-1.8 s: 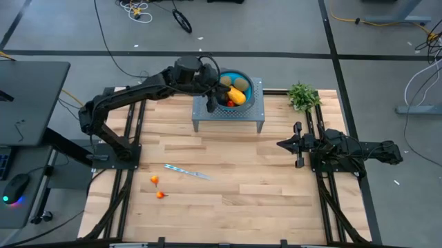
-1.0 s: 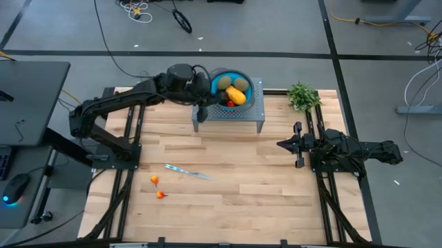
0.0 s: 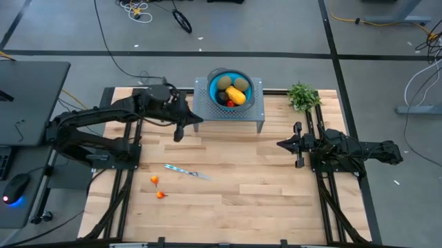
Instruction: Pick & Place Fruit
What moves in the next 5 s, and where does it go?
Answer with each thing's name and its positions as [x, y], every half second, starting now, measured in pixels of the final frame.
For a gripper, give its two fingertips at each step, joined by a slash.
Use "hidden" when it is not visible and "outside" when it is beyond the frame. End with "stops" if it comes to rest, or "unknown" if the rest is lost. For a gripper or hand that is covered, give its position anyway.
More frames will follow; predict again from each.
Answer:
robot's left gripper: [203, 121]/[203, 121] [201, 148]/[201, 148] [199, 158]/[199, 158] [190, 178]/[190, 178] [175, 201]/[175, 201] [160, 213]/[160, 213] [157, 207]/[157, 207] [156, 206]/[156, 206] [154, 203]/[154, 203] stops

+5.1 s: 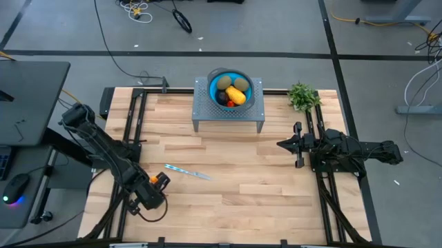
robot's left gripper: [157, 201]/[157, 201] [161, 196]/[159, 199] [163, 190]/[153, 203] [164, 188]/[154, 201] [162, 187]/[154, 199] [165, 189]/[157, 201] [165, 189]/[157, 201] [163, 192]/[157, 200] [162, 193]/[158, 199] stops

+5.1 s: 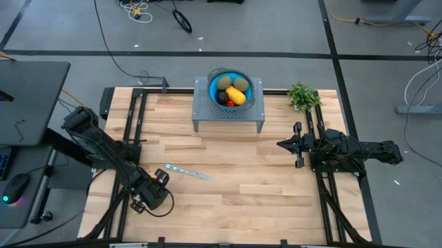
red-orange cherry: hidden hidden [166, 195] [171, 189] [176, 184] [182, 173] [192, 142] [193, 116] [196, 103] [198, 91] [198, 83]
robot's left gripper: [159, 193]/[155, 199] [161, 195]/[157, 200] [168, 194]/[163, 200] [172, 192]/[167, 198] [181, 181]/[177, 188] [184, 173]/[180, 180] [194, 138]/[192, 145] [192, 115]/[193, 121] [195, 107]/[196, 114] [197, 88]/[199, 94] [196, 80]/[199, 86]

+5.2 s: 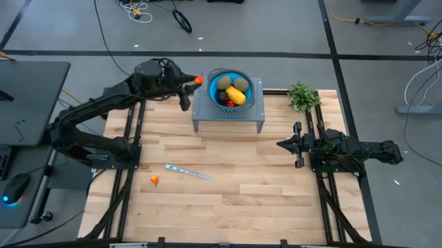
red-orange cherry: [199, 80] [205, 69] [209, 67] [213, 65] [222, 73] [223, 79] [222, 83] [220, 83] [218, 83] [216, 88] [216, 89]
robot's left gripper: [198, 78]/[200, 84] [204, 66]/[207, 72] [210, 63]/[213, 68] [212, 64]/[215, 69] [222, 73]/[224, 78] [224, 76]/[226, 81] [222, 82]/[224, 87] [217, 82]/[220, 87] [218, 82]/[220, 87] [216, 80]/[221, 91] [214, 76]/[218, 87]

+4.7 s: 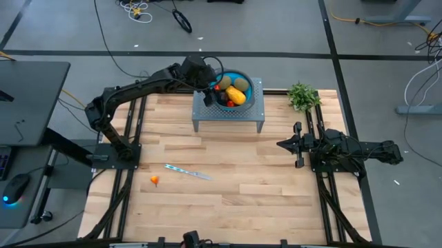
robot's left gripper: [216, 80]/[221, 91] [212, 74]/[217, 85] [215, 78]/[217, 86] [216, 80]/[217, 84] [216, 81]/[217, 83] [216, 82]/[217, 83] [217, 83]/[217, 83] [212, 79]/[212, 79] [209, 83]/[209, 83] [214, 103]/[214, 103] [216, 120]/[216, 120]

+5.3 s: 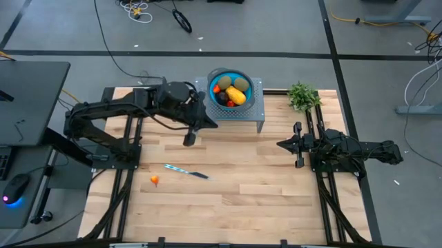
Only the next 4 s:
robot's left gripper: [217, 126]/[217, 126] [216, 136]/[216, 136] [196, 139]/[196, 139] [177, 152]/[177, 152] [171, 156]/[171, 156] [167, 168]/[167, 168] [165, 174]/[165, 174] [160, 181]/[160, 181] [157, 185]/[157, 185]

